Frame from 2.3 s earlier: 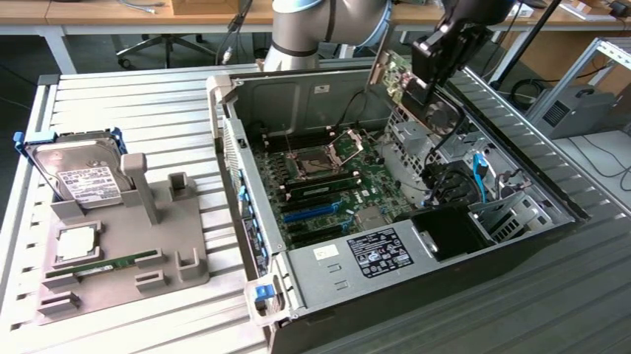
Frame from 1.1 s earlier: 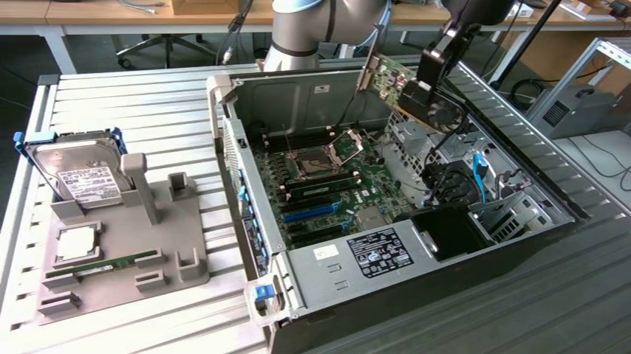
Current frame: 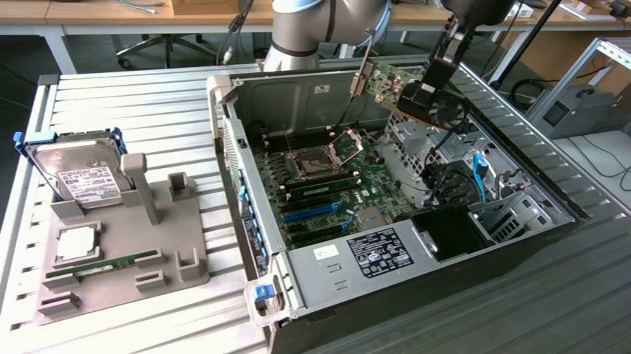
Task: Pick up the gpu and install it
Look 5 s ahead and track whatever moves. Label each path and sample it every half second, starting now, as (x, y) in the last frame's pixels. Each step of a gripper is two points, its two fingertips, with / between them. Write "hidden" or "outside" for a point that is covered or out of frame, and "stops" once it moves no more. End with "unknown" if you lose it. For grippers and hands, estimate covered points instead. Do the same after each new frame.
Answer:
graphics card: (411, 92) (409, 93) (406, 94) (405, 96) (404, 97) (403, 98) (402, 99) (402, 99) stops

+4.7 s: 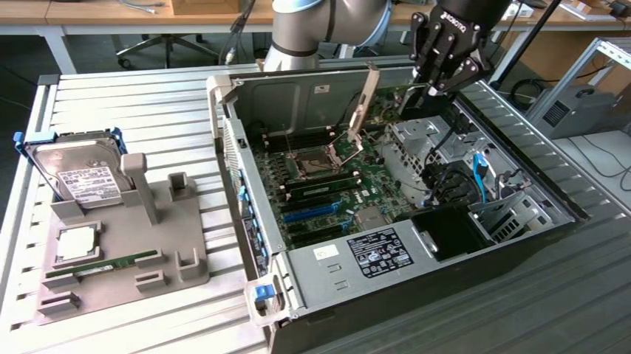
graphics card: (399, 99) (396, 101) (394, 101) (392, 101) (389, 102) (385, 102) (382, 102) (377, 103) (372, 105) stops
gripper: (417, 92)/(424, 100) (411, 92)/(418, 100) (409, 92)/(416, 100) (407, 92)/(414, 100) (406, 91)/(413, 100) (405, 91)/(412, 99) (398, 91)/(405, 100) (392, 93)/(398, 101) (386, 95)/(393, 103) stops

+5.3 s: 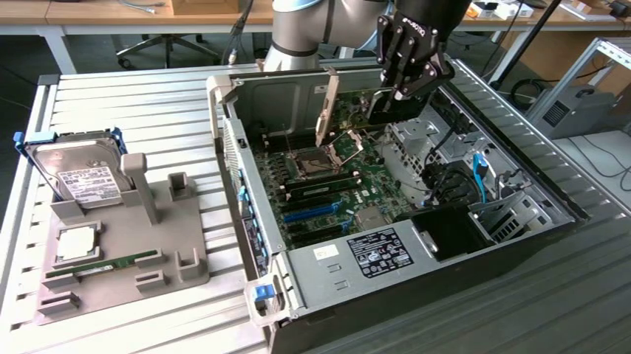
graphics card: (371, 106) (370, 106) (370, 107) (370, 107) (369, 110) (368, 113) (367, 115) (366, 118) (366, 120) (365, 123) (364, 125)
gripper: (385, 96)/(391, 105) (384, 96)/(391, 104) (384, 96)/(390, 104) (384, 97)/(390, 106) (383, 99)/(389, 107) (382, 101)/(388, 110) (381, 104)/(387, 112) (380, 107)/(386, 116) (379, 111)/(384, 119) (378, 114)/(383, 122) (377, 116)/(382, 124)

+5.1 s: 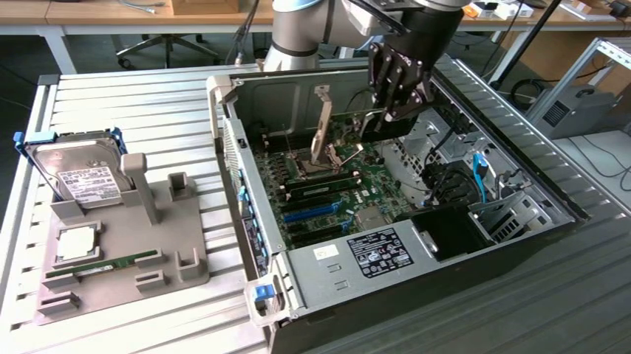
gripper: (377, 116)/(382, 125) (376, 118)/(382, 126) (376, 119)/(381, 127) (375, 120)/(381, 128) (375, 122)/(380, 130) (375, 122)/(380, 130) (375, 122)/(380, 130) (375, 122)/(380, 130) (374, 124)/(379, 133) (373, 127)/(378, 135) (372, 129)/(377, 138)

